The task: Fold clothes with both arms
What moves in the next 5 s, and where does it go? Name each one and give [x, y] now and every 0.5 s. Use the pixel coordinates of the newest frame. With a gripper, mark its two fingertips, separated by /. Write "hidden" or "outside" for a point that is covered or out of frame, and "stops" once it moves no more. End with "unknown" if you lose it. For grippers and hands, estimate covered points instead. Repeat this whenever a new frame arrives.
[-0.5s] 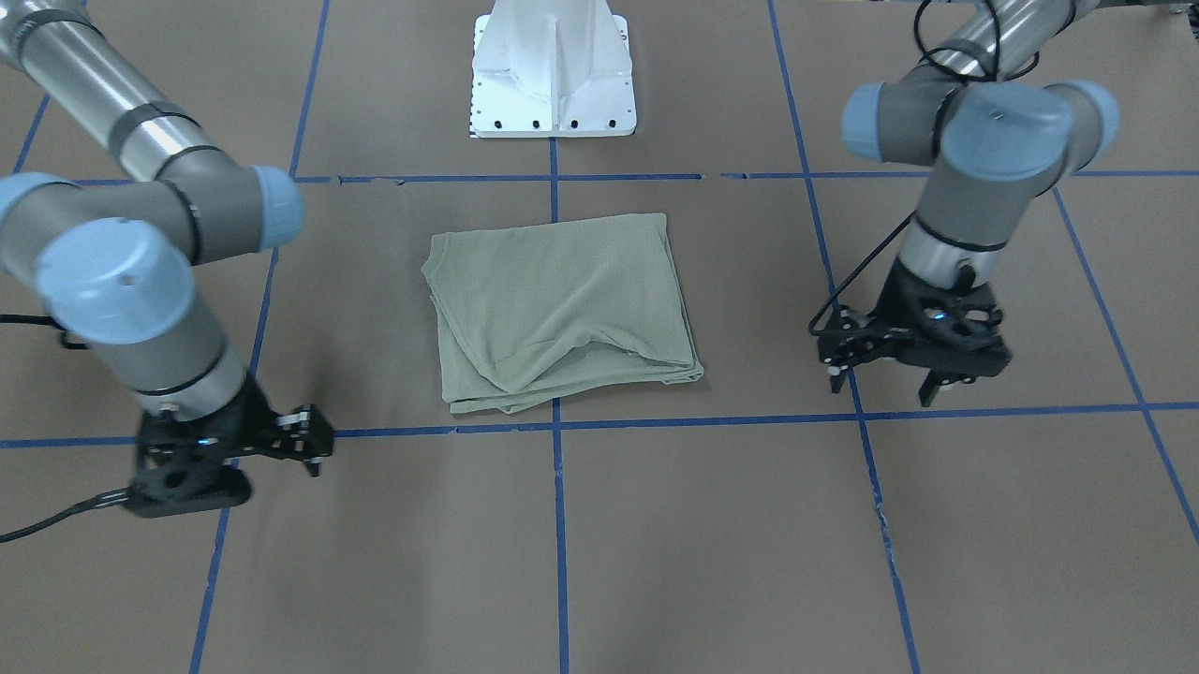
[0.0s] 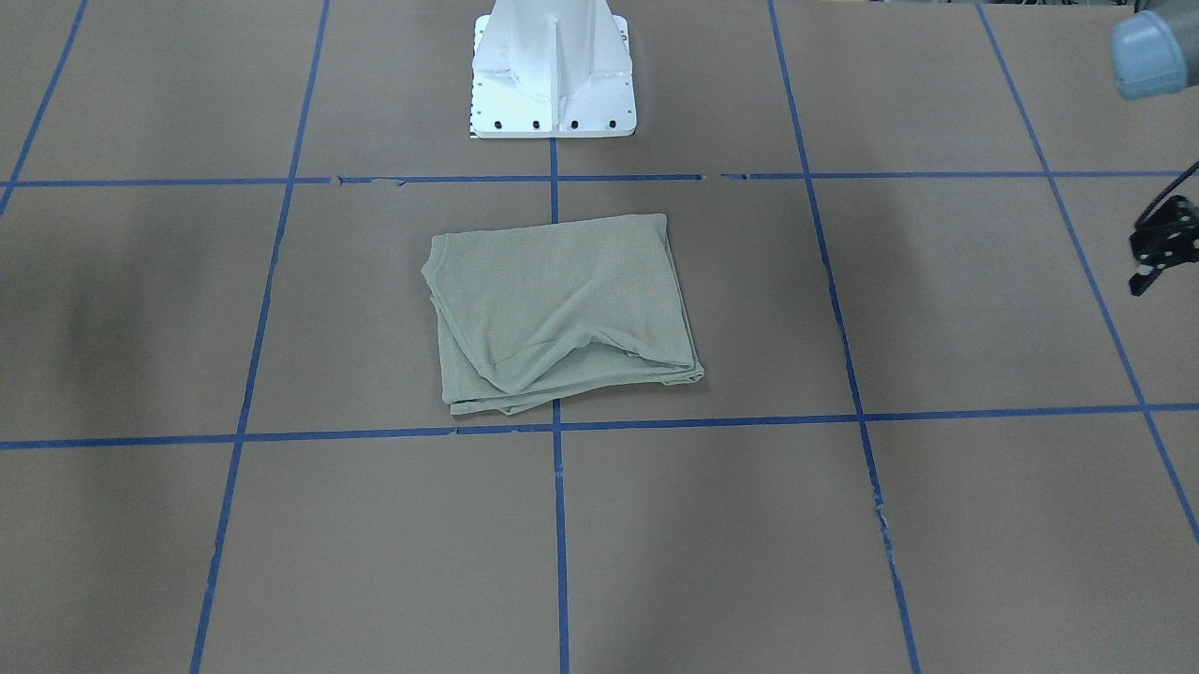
robot's left gripper: outside/[1128, 294] outside outside outside outside outside stops

